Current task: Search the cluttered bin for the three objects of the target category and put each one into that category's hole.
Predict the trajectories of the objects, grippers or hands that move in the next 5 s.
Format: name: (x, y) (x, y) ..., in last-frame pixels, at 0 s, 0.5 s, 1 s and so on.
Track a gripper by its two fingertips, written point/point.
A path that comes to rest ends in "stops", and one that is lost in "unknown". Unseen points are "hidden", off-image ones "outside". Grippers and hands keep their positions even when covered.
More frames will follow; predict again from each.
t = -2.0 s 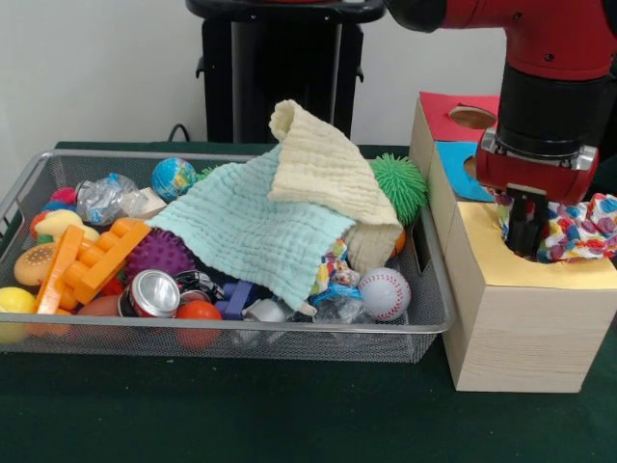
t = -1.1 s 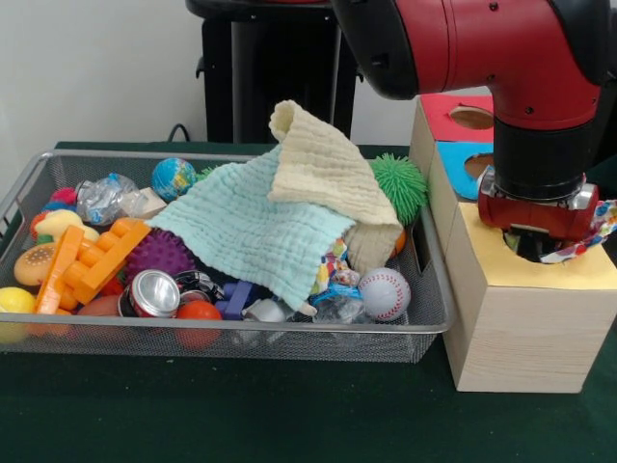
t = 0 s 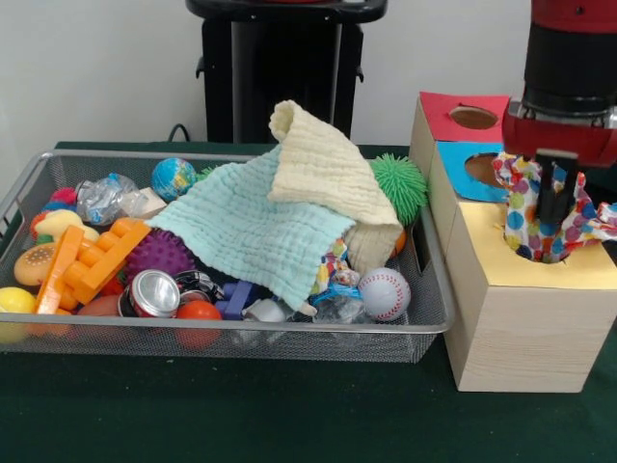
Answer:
gripper: (542, 225)/(542, 225) (563, 176)/(563, 176) (559, 177)/(559, 177) (539, 183)/(539, 183) (520, 175)/(520, 175) (530, 168)/(530, 168) (576, 126)/(576, 126) (601, 124)/(601, 124) (575, 158)/(575, 158) (546, 174)/(546, 174) (552, 176)/(552, 176)

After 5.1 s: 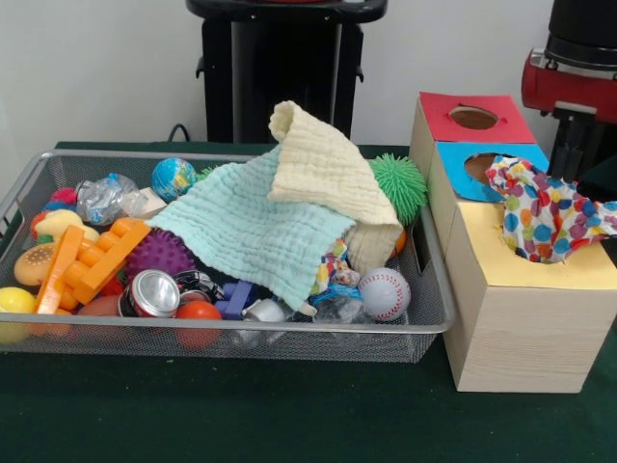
crumpled polka-dot paper: (548, 211) (549, 215) (552, 218) (556, 216) (562, 216) (563, 216) (557, 213) (550, 216) (540, 220) (541, 221) (546, 225)
gripper: (554, 178)/(554, 178) (560, 193)/(560, 193) (568, 203)/(568, 203) (568, 214)/(568, 214) (589, 238)/(589, 238) (573, 230)/(573, 230) (554, 226)/(554, 226) (535, 237)/(535, 237) (508, 255)/(507, 255) (508, 254)/(508, 254) (506, 249)/(506, 249)

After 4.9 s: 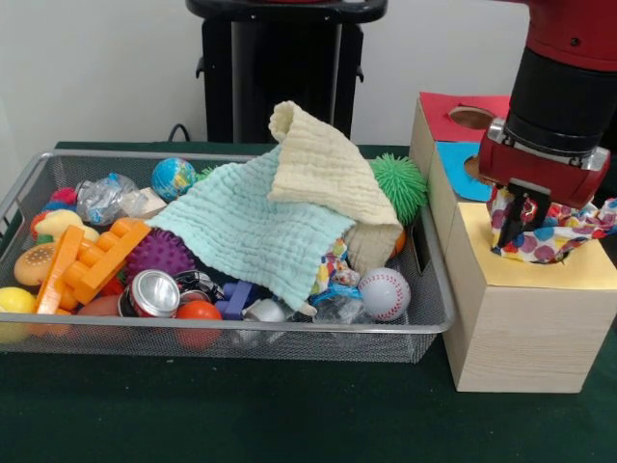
crumpled polka-dot paper: (545, 224) (551, 228) (554, 238) (556, 244) (556, 240) (553, 226) (553, 217) stops
gripper: (506, 250)/(506, 250) (510, 247)/(510, 247) (519, 271)/(519, 271) (530, 293)/(530, 293) (530, 292)/(530, 292) (533, 253)/(533, 253) (545, 217)/(545, 217) (544, 213)/(544, 213) (534, 176)/(534, 176) (547, 127)/(547, 127) (539, 147)/(539, 147)

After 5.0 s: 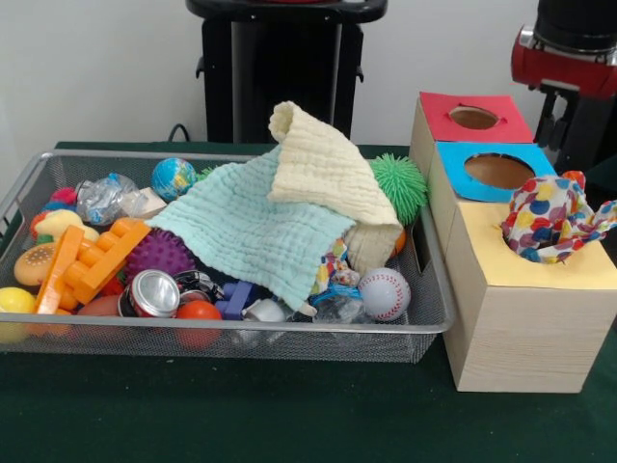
gripper: (539, 147)/(539, 147) (528, 161)/(528, 161) (541, 151)/(541, 151) (561, 155)/(561, 155) (601, 175)/(601, 175) outside (610, 189)/(610, 189) (576, 201)/(576, 201) (569, 203)/(569, 203) (574, 212)/(574, 212) (567, 221)/(567, 221)

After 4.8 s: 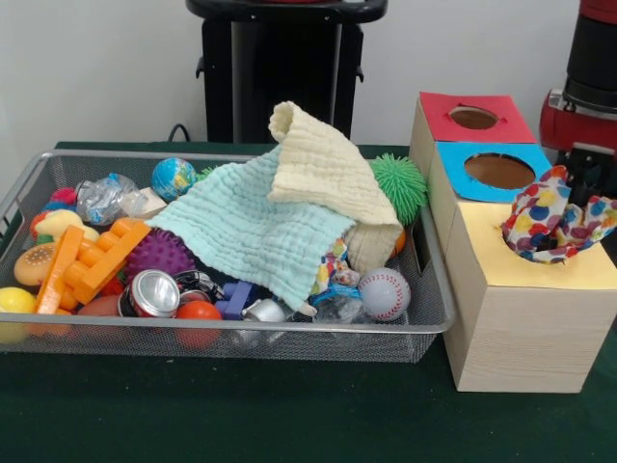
crumpled polka-dot paper: (555, 219) (549, 225) (542, 232) (536, 233) (530, 232) (526, 233) (528, 237) (526, 242) (523, 244) (523, 242) (523, 239)
gripper: (571, 216)/(571, 216) (557, 232)/(557, 232) (543, 248)/(543, 248) (537, 251)/(537, 251) (522, 247)/(522, 247) (512, 252)/(512, 252) (511, 262)/(511, 262) (507, 273)/(507, 273) (511, 275)/(511, 275) (510, 270)/(510, 270) (518, 245)/(518, 245)

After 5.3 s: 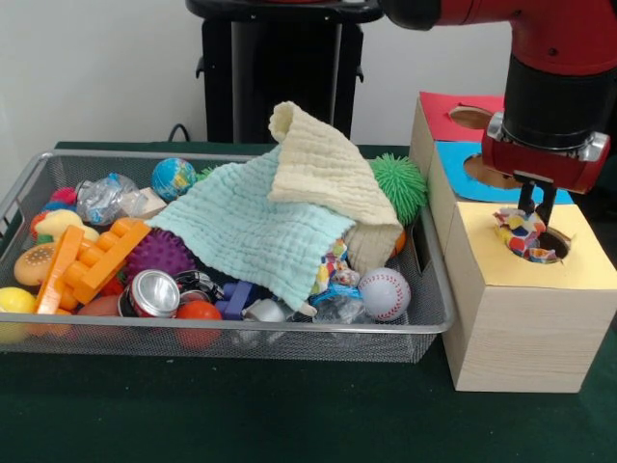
crumpled polka-dot paper: (523, 236) (523, 234) (527, 234) (527, 234) (527, 234) (528, 235) (536, 257) (542, 272) stops
gripper: (522, 231)/(522, 231) (516, 229)/(516, 229) (501, 198)/(501, 198) (486, 133)/(486, 133) (499, 147)/(499, 147) (514, 202)/(514, 202) (519, 214)/(519, 214) (520, 235)/(520, 235) (523, 233)/(523, 233) (552, 152)/(552, 152) (544, 127)/(544, 127)

